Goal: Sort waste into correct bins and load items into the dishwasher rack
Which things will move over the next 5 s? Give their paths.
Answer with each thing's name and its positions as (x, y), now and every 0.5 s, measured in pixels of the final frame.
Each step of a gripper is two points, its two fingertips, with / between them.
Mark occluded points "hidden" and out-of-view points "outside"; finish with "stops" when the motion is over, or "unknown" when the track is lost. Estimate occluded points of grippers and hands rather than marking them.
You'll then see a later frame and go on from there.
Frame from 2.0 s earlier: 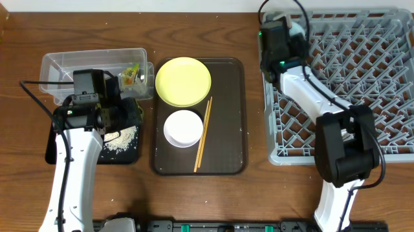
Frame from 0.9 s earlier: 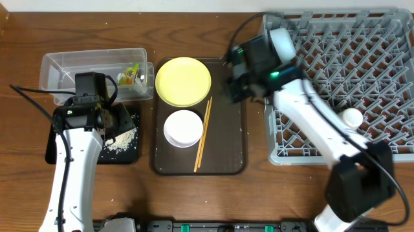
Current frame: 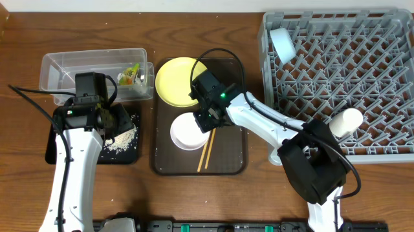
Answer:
pale pink bowl: (190, 131) (212, 89) (285, 32) (332, 12) (344, 26) (337, 31) (325, 35) hidden (312, 50) stops
wooden chopstick: (213, 133) (225, 136) (225, 136) (226, 137) (226, 137) (226, 137) (226, 137) (226, 137) (226, 137) (225, 136) (228, 127)
robot's right gripper: (204, 123)/(204, 123) (221, 89)/(221, 89) (320, 18)/(320, 18) (361, 0)/(361, 0) (354, 19)/(354, 19) (350, 27)/(350, 27) (330, 49)/(330, 49) (298, 47)/(317, 46) (228, 100)/(244, 98) (217, 136)/(230, 135) (225, 137)/(225, 137)

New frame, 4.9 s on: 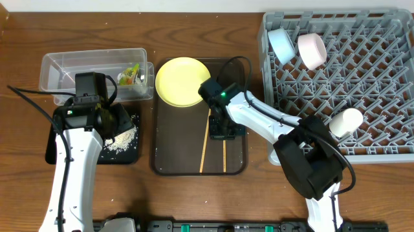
wooden chopstick: (224, 136) (240, 103) (280, 101) (277, 106) hidden hidden hidden (276, 108) stops
wooden chopstick: (206, 137) (206, 137) (206, 137) (206, 137) (206, 137) (206, 137) (213, 128) (232, 106) (269, 98) (279, 105) (280, 108)
robot's right gripper: (224, 138)/(224, 138) (240, 105)/(240, 105) (280, 97)/(280, 97) (275, 101)/(286, 101) (243, 86)/(257, 83) (202, 126)/(217, 121) (208, 138)/(214, 137) (229, 115)/(229, 115) (273, 89)/(273, 89) (279, 98)/(287, 97) (264, 83)/(276, 82)

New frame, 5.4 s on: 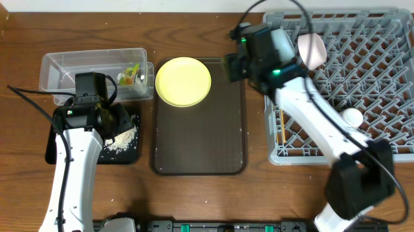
yellow plate: (183, 82) (185, 82) (194, 90) (238, 67) (287, 66) (292, 77) (290, 81) (289, 83) stops
robot's left gripper: (108, 129)/(126, 120) (108, 129)/(126, 121) (109, 129)/(126, 121) (109, 129)/(126, 121) (109, 129)/(126, 121) (109, 129)/(126, 121) (108, 129)/(126, 120) (106, 130)/(128, 119) (112, 143)/(137, 133) (128, 142)/(154, 139) (116, 152)/(147, 145)
robot's right gripper: (221, 61)/(235, 58) (204, 80)/(215, 78) (219, 85)/(219, 85) (266, 51)/(266, 51) (325, 50)/(325, 50) (322, 58)/(322, 58) (298, 63)/(306, 61) (290, 74)/(324, 74) (276, 100)/(309, 106) (277, 125)/(308, 130) (280, 131)/(311, 136)

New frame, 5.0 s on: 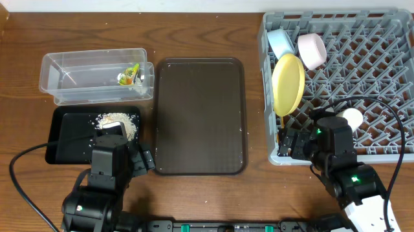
robot's left gripper: (116, 152)/(147, 145) (115, 153)/(147, 144) (115, 153)/(148, 144) (115, 153)/(148, 144) (115, 153)/(148, 144) (115, 153)/(148, 144) (115, 153)/(148, 144) (115, 153)/(148, 144) (113, 156)/(147, 147) (110, 142)/(142, 135) (107, 134)/(140, 129)
robot's right gripper: (280, 131)/(311, 136) (280, 131)/(312, 136) (283, 128)/(315, 130) (297, 127)/(331, 127) (303, 128)/(338, 127) (303, 131)/(337, 131) stops

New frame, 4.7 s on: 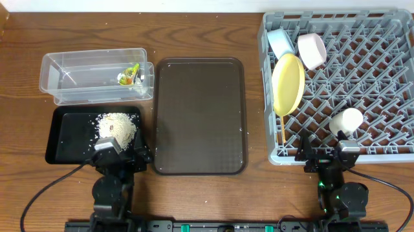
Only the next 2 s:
robot's left gripper: (109, 138)/(140, 131) (111, 133)/(145, 131) (115, 132)/(149, 133) stops

